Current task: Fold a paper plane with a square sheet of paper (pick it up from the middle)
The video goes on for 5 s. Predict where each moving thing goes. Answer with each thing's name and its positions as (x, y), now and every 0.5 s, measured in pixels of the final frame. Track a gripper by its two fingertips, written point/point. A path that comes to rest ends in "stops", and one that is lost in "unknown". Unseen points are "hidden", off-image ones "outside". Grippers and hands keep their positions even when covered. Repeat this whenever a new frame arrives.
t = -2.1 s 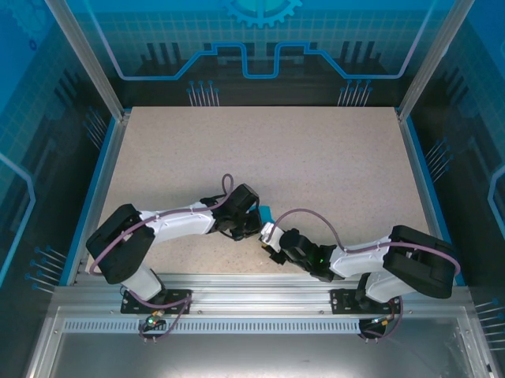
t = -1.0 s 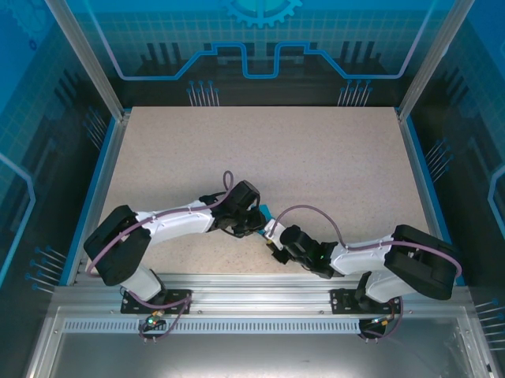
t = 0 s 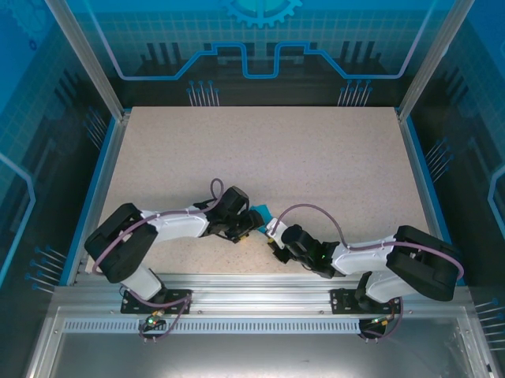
robot's left gripper: (248, 234)/(260, 225) (261, 221)/(261, 221) stops
robot's right gripper: (271, 238)/(272, 236) (269, 242)/(276, 234) (276, 236)/(287, 227) (272, 241)/(281, 235) (272, 241)/(281, 235) (269, 245)/(278, 238) (271, 242)/(277, 238) (273, 240)/(274, 239) (268, 243)/(274, 239) (268, 241)/(272, 238) (269, 239)/(269, 239)

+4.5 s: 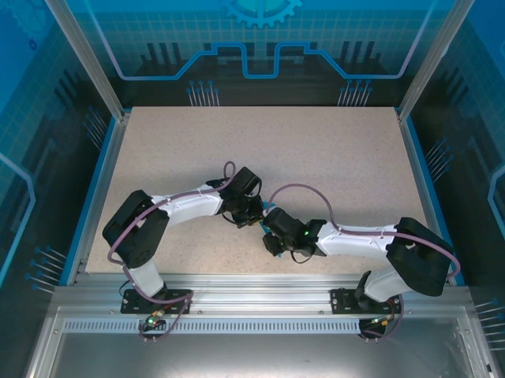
robot's left gripper: (261, 220)/(262, 220) (260, 221)/(263, 219) (249, 215)/(263, 207) (254, 218)/(263, 212) (270, 221)/(277, 218) (274, 219)/(281, 216) (275, 219)/(282, 216) (276, 218)/(283, 216) (275, 220)/(282, 217) stops
robot's right gripper: (268, 241)/(272, 239) (269, 239)/(269, 239) (276, 241)/(276, 241) (277, 235)/(277, 235) (279, 235)/(280, 235) (279, 233)/(282, 234) (281, 230)/(291, 231) stops

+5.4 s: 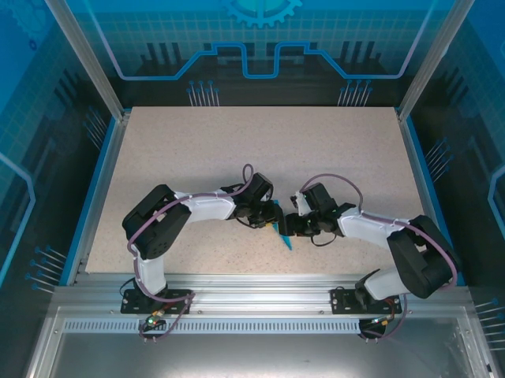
robot's left gripper: (274, 222)/(281, 220) (276, 219)/(283, 217) stops

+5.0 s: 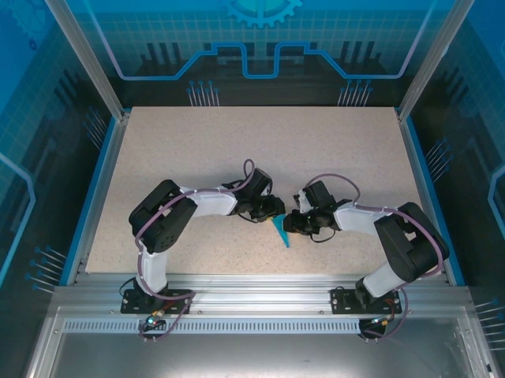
robot's right gripper: (283, 228)/(288, 229) (283, 225)/(285, 225) (279, 236)/(280, 236) (280, 239)/(281, 239) (285, 245)/(287, 246) (290, 246)/(293, 246) (280, 242)/(283, 242) (289, 252)/(292, 252) (284, 229)/(291, 231) (285, 231)/(287, 231) (284, 223)/(284, 223)

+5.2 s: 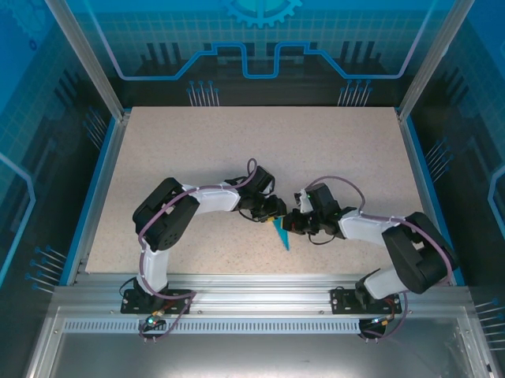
robot's left gripper: (276, 218)/(284, 215) (277, 214)/(286, 210) (272, 204)/(282, 201) (270, 207)/(279, 204) (266, 204)/(276, 201) (262, 198)/(271, 195) (259, 189)/(268, 186) (271, 219)/(280, 217) (272, 215)/(280, 213) (269, 203)/(276, 200) (263, 189)/(271, 186)

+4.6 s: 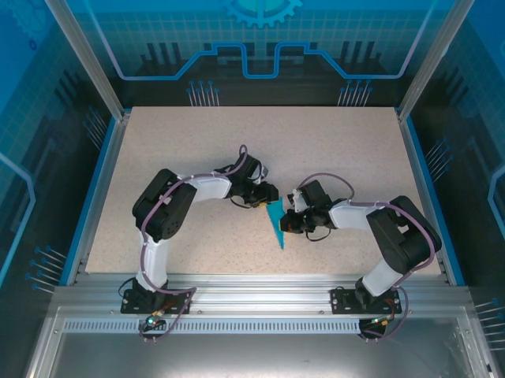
robot's left gripper: (269, 202)/(277, 200) (261, 188)/(269, 185) (272, 192)/(279, 190) (275, 207)/(280, 206) (275, 208)/(280, 206) (275, 208)/(280, 206) (275, 209)/(281, 208) (268, 201)/(283, 198) (263, 217)/(280, 214) (266, 218)/(277, 216) (268, 219)/(270, 219)
robot's right gripper: (281, 229)/(281, 229) (281, 229)/(281, 229) (281, 229)/(281, 229) (281, 228)/(281, 228) (281, 232)/(281, 232) (276, 237)/(276, 237) (286, 251)/(288, 251) (305, 226)/(318, 228) (301, 228)/(316, 231) (298, 228)/(314, 231) (295, 228)/(310, 232)

